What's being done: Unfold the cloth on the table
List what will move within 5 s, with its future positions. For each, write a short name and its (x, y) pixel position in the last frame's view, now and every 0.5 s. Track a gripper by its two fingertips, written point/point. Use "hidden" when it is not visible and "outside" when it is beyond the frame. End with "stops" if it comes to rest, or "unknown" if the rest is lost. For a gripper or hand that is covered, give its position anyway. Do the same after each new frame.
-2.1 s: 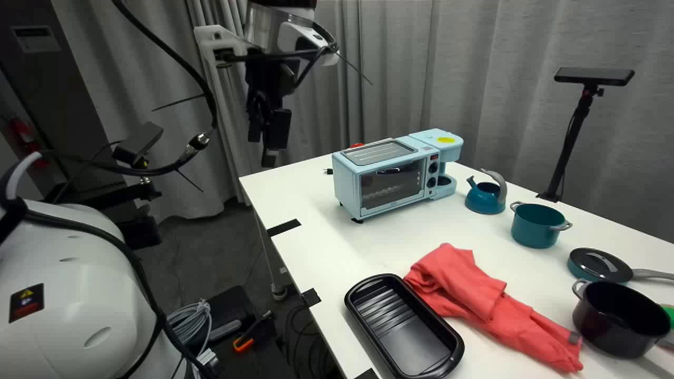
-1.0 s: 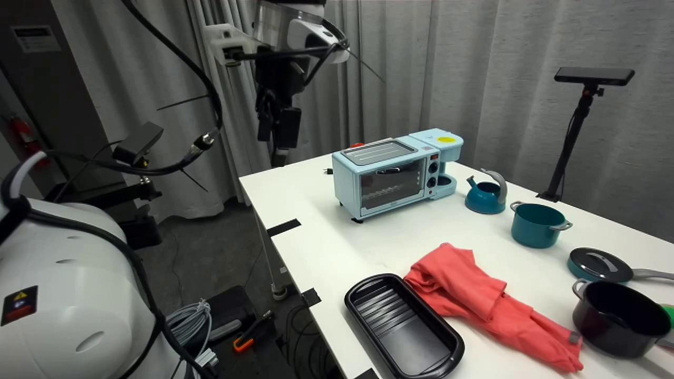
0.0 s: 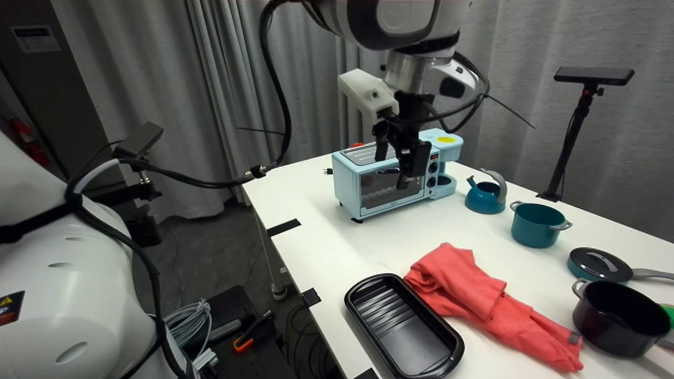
gripper: (402, 188)/(382, 163) (444, 218)/(423, 191) (486, 238)/(462, 209) (486, 240)/(462, 211) (483, 246)/(460, 216) (476, 283)/(456, 252) (470, 309)/(453, 277) (469, 313)/(457, 290) (471, 297)/(469, 294) (469, 280)/(468, 278) (444, 247)/(443, 246)

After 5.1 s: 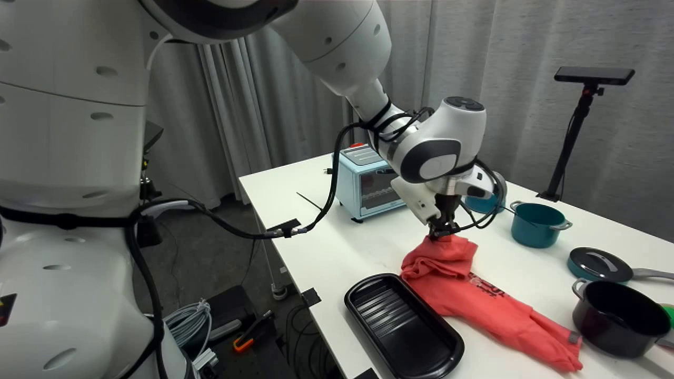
red cloth: (483, 301) (479, 298) (457, 282) (454, 281) stops
gripper: (435, 240)/(434, 239) (410, 212)/(409, 211) (387, 197)/(384, 195) (398, 201)/(381, 190) (427, 216)/(401, 198) (441, 245)/(416, 223) (444, 263)/(422, 239) (438, 264)/(424, 247) (432, 256)/(429, 253) (435, 249)/(432, 246) (409, 237)/(406, 235)

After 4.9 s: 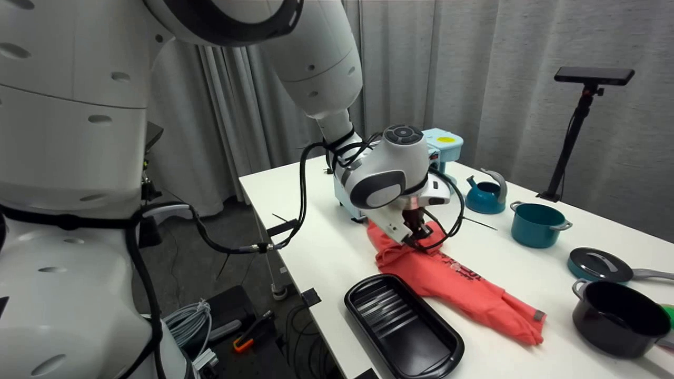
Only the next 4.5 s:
gripper: (412, 239)/(409, 236) (388, 222)/(385, 220) (375, 211)/(366, 206) (374, 215)/(352, 201) (410, 219)/(383, 200) (446, 223)/(416, 200) (464, 220)/(431, 195) stops

